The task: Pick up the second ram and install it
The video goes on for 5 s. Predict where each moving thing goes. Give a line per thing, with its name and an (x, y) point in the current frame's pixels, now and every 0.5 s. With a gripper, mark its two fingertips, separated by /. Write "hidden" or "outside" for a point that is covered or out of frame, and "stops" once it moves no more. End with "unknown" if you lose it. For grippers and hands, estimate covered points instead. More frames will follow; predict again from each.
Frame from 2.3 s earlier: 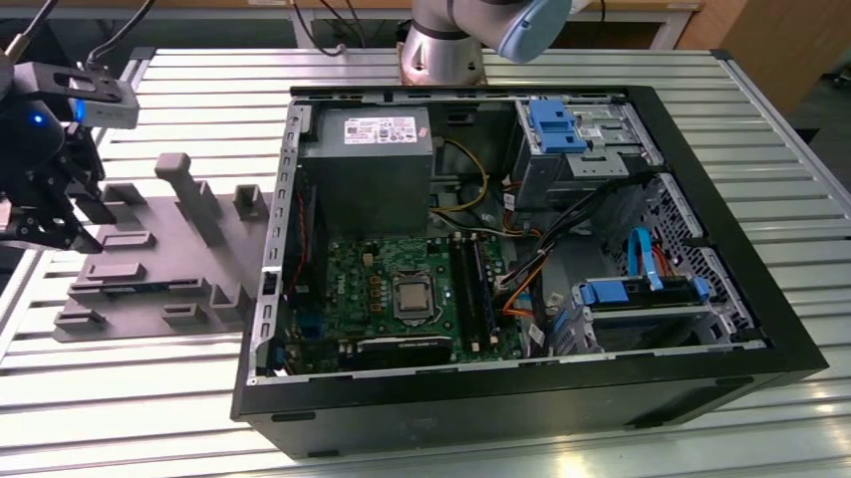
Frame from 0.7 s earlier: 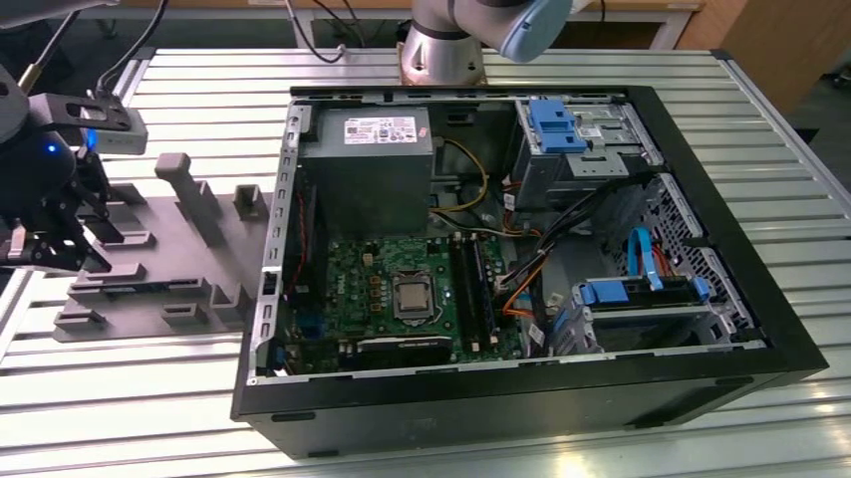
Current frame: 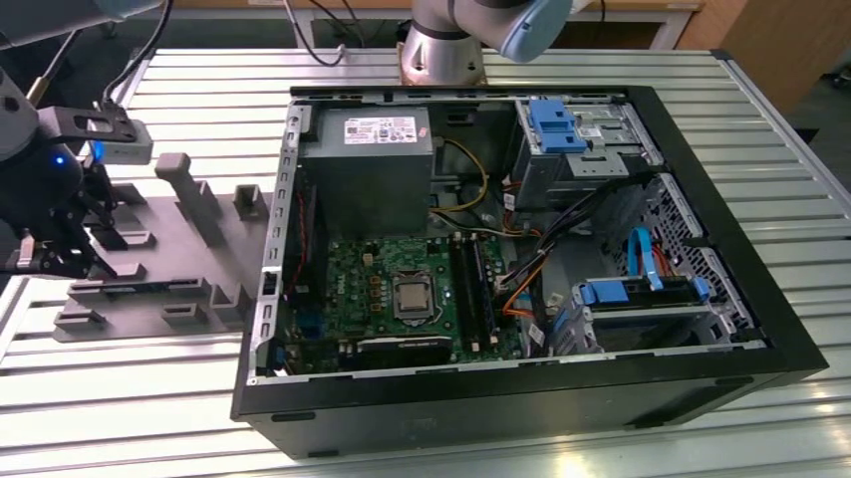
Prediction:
gripper: (116, 262)/(106, 290) (119, 265)/(109, 292) (119, 266)/(109, 294) (123, 271)/(113, 299) (127, 275)/(117, 303) (130, 279)/(122, 306) (131, 280)/(123, 307) (133, 282)/(124, 309) (134, 284)/(126, 311) (134, 288)/(127, 308) (134, 292)/(130, 305)

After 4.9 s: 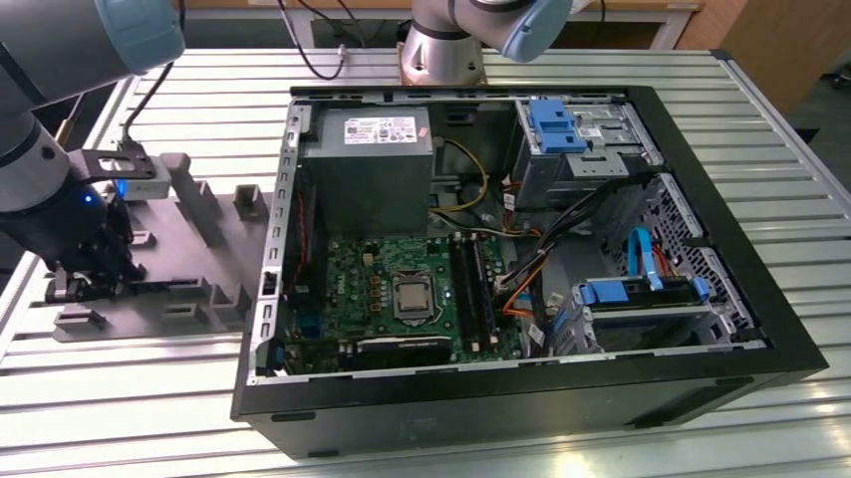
RAM stick: (137, 288) (137, 288) (137, 288) (137, 287) (137, 285) (135, 284) (133, 282) (131, 280) (128, 278) (123, 272) (118, 266)
gripper: (133, 292)/(129, 305) (134, 293)/(130, 306) (135, 293)/(131, 306) (134, 296)/(132, 303) (133, 298)/(132, 301) (133, 298)/(132, 301) (133, 298)/(132, 301) (129, 295)/(129, 298) (124, 290)/(123, 293) (118, 284)/(117, 287) (111, 278)/(110, 282)

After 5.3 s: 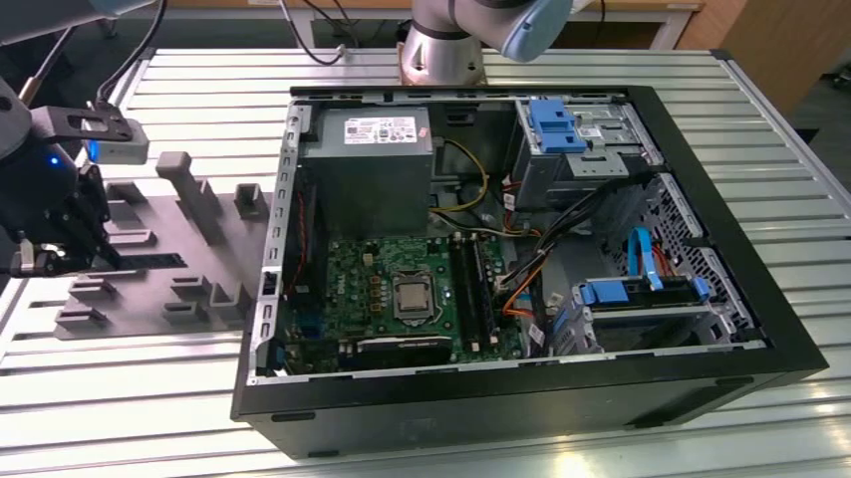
RAM stick: (114, 263) (114, 263) (114, 263) (112, 262) (109, 260) (106, 256) (105, 254) (104, 254) (101, 251) (98, 248) (95, 245)
gripper: (109, 277)/(108, 280) (109, 277)/(108, 280) (109, 277)/(108, 280) (108, 276)/(107, 279) (106, 274)/(105, 277) (102, 271)/(101, 274) (100, 268)/(99, 272) (100, 268)/(99, 271) (99, 267)/(97, 270) (94, 263)/(93, 266) (91, 260)/(90, 263)

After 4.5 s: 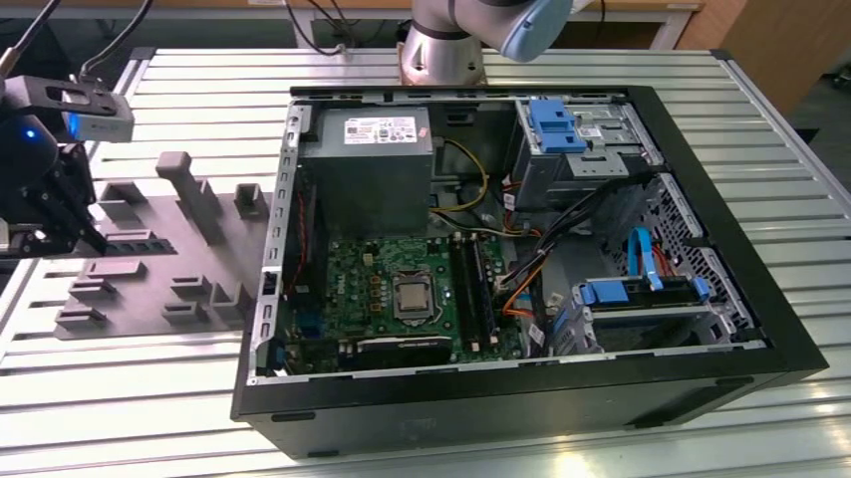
RAM stick: (98, 248) (95, 245) (92, 241) (89, 238) (86, 234) (83, 231) (80, 227) (75, 222) (69, 216) (64, 210) (59, 204)
gripper: (94, 263)/(93, 266) (91, 260)/(90, 263) (87, 256)/(86, 259) (84, 253)/(82, 256) (81, 250)/(79, 253) (77, 247)/(76, 250) (73, 243)/(72, 246) (69, 238)/(67, 241) (64, 233)/(62, 237) (58, 228)/(57, 231) (53, 222)/(51, 225)

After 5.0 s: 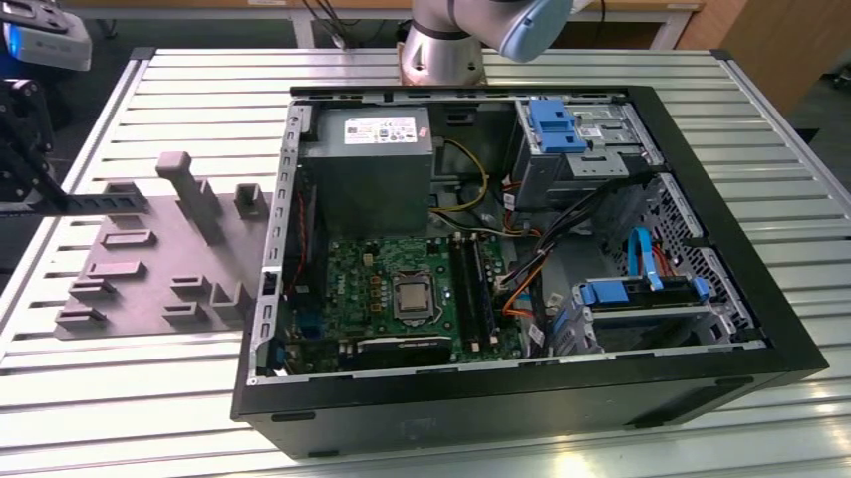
RAM stick: (59, 204) (53, 199) (47, 193) (40, 187) (33, 178) (26, 168) (19, 160) (12, 151) (8, 147) stops
gripper: (53, 222)/(51, 225) (47, 216)/(45, 220) (40, 210)/(39, 214) (35, 205)/(33, 208) (25, 195)/(23, 199) (18, 188)/(16, 191) (9, 179)/(7, 183) (1, 171)/outside outside stops

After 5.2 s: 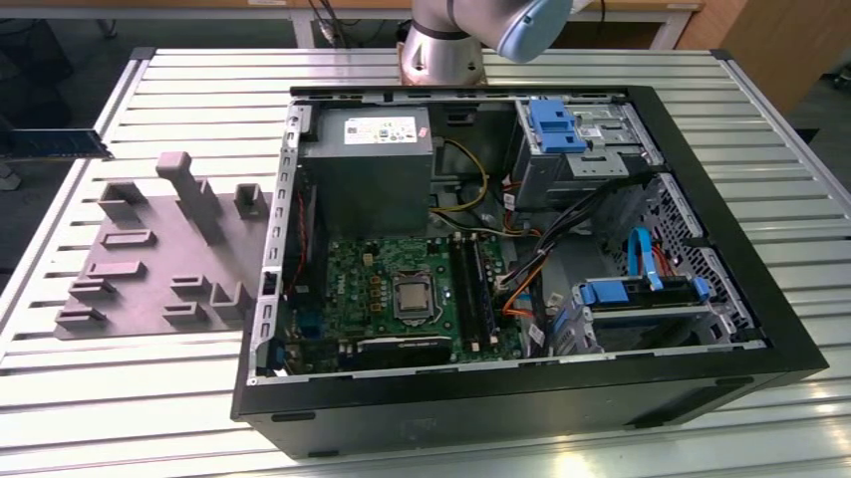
RAM stick: (8, 145) (15, 145) (22, 145) (30, 145) (37, 144) (41, 143) (46, 143) (50, 143) (54, 143) (60, 143) (66, 143)
gripper: outside (7, 165)/(4, 168) (15, 165)/(13, 168) (22, 164)/(20, 168) (30, 164)/(27, 167) (34, 164)/(31, 167) (38, 163)/(36, 167) (43, 163)/(41, 167) (47, 163)/(45, 166) (54, 163)/(52, 166) (60, 162)/(58, 166)

